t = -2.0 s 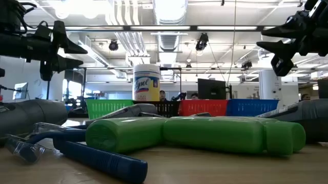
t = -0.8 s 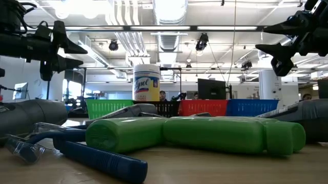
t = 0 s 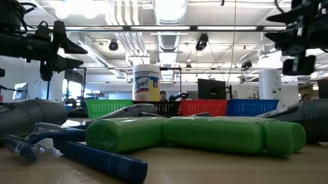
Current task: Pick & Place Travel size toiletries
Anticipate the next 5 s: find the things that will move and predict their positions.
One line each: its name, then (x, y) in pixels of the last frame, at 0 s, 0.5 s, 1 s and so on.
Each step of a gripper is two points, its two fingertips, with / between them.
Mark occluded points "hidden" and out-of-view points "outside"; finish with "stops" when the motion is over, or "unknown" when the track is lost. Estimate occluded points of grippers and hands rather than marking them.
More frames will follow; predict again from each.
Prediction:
gray bottle: (287, 119) (287, 119) (287, 119) (288, 119) (283, 102) (268, 72) (252, 87) (250, 99) (252, 109) (252, 113) (252, 113)
gray bottle: (301, 121) (301, 121) (301, 121) (301, 121) (301, 121) (301, 121) (301, 121) (301, 121) (301, 121) (294, 107) (281, 82)
robot's right gripper: (267, 20)/(265, 35) (317, 68)/outside (292, 85)/(325, 98) (273, 121)/(321, 127) (291, 125)/(315, 127) (240, 62)/(260, 70) (238, 88)/(252, 92) (224, 93)/(247, 98) (294, 60)/(300, 86) (303, 129)/(300, 125) (293, 122)/(294, 120)

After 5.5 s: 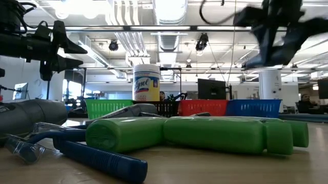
gray bottle: (269, 58) (262, 87) (256, 110) stops
green bottle: (252, 132) (252, 132) (252, 132) (252, 132) (252, 132) (243, 112) (220, 62) (211, 76) (206, 106) hidden hidden
robot's right gripper: (265, 65)/(282, 67) (249, 87)/(269, 91) (231, 63)/(251, 75) (235, 69)/(240, 83) (238, 99)/(248, 107) (240, 140)/(254, 136) (217, 65)/(225, 69) (189, 84)/(199, 87) (182, 72)/(201, 81) (225, 62)/(234, 89) (208, 144)/(225, 129)

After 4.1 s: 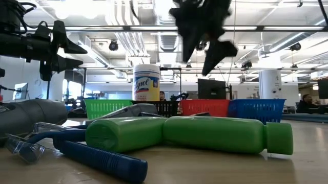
green bottle: (228, 135) (228, 136) (228, 137) (244, 112) (233, 66) (211, 95) (207, 106) (206, 110) stops
robot's left gripper: (81, 64)/(86, 55) (82, 65)/(87, 56) (82, 65)/(87, 56) (82, 65)/(87, 56) (82, 65)/(87, 56) (82, 65)/(87, 56) (81, 67)/(86, 56) (85, 59)/(86, 45) (59, 65)/(63, 50) (25, 75)/(36, 56) (7, 110)/(24, 99)
robot's right gripper: (187, 61)/(205, 74) (224, 81)/(232, 103) (201, 158)/(219, 141) (241, 130)/(242, 126) (209, 72)/(217, 75) (197, 89)/(213, 95) (194, 62)/(204, 75) (212, 60)/(223, 72) (250, 70)/(245, 78) (271, 83)/(258, 84) (290, 76)/(281, 81)

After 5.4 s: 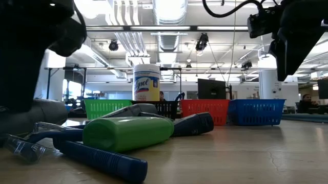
gray bottle: (26, 121) (27, 121) (44, 114) (106, 67) (151, 46) (161, 41) (214, 50) (249, 67) (256, 80) (258, 88) (251, 102)
robot's left gripper: outside/(13, 111) outside outside (112, 67)/(110, 63) (153, 59)/(155, 56) (157, 54)/(160, 51) (137, 60)/(141, 55) (98, 81)/(103, 70) (92, 76)/(89, 60) (98, 74)/(97, 56) (107, 76)/(104, 65)
robot's right gripper: (289, 75)/(281, 81) (286, 81)/(278, 84) (273, 59)/(267, 76) (191, 22)/(206, 58) (159, 14)/(179, 54) (158, 28)/(174, 56) (194, 51)/(205, 63) (242, 76)/(253, 78) (264, 66)/(274, 72) (252, 82)/(266, 90) (232, 67)/(249, 77)

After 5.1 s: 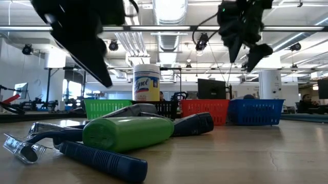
gray bottle: (123, 117) (125, 117) (130, 110) (147, 80) (163, 49) (192, 35) (239, 45) (258, 58) (256, 74) (253, 89) (252, 96)
robot's left gripper: (113, 85)/(111, 77) (127, 123)/(128, 128) (131, 122)/(133, 125) (159, 47)/(164, 39) (174, 43)/(180, 36) (176, 41)/(181, 34) (162, 52)/(170, 40) (157, 56)/(165, 40) (156, 57)/(164, 44) (103, 94)/(109, 91) (90, 124)/(107, 125)
robot's right gripper: (232, 62)/(249, 72) (247, 57)/(264, 64) (255, 52)/(272, 63) (207, 9)/(222, 43) (178, 17)/(196, 52) (168, 20)/(181, 47) (202, 34)/(212, 49) (256, 54)/(266, 60) (248, 75)/(259, 75) (239, 83)/(258, 82) (244, 67)/(263, 69)

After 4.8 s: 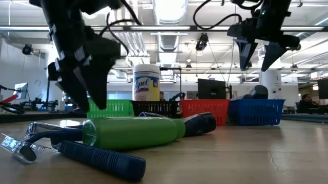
green bottle: (133, 133) (133, 133) (133, 133) (133, 133) (133, 133) (133, 133) (133, 133) (137, 132) (144, 134) (150, 136) (150, 136)
blue disposable razor: (92, 128) (92, 128) (91, 128) (110, 96) (113, 101) (110, 114) (110, 114) hidden hidden hidden (110, 114)
blue disposable razor: (56, 140) (56, 140) (56, 140) (56, 140) (56, 140) (56, 140) (56, 140) (56, 140) (55, 138) (55, 130) (94, 70)
blue disposable razor: (88, 153) (88, 153) (88, 153) (88, 153) (88, 153) (88, 153) (88, 153) (88, 153) (73, 151) (59, 146) (58, 149)
robot's left gripper: (90, 112)/(105, 109) (94, 132)/(106, 134) (95, 132)/(95, 132) (118, 65)/(118, 65) (109, 105)/(114, 102) (123, 64)/(129, 53) (84, 90)/(90, 78) (121, 116)/(138, 113) (110, 140)/(123, 145) (105, 145)/(105, 145) (135, 34)/(135, 34)
robot's right gripper: (242, 69)/(262, 71) (245, 67)/(262, 69) (246, 67)/(261, 68) (247, 59)/(259, 61) (244, 57)/(258, 61) (229, 37)/(236, 56) (245, 58)/(254, 66) (277, 48)/(279, 57) (292, 43)/(295, 54) (290, 46)/(294, 57) (285, 46)/(288, 55)

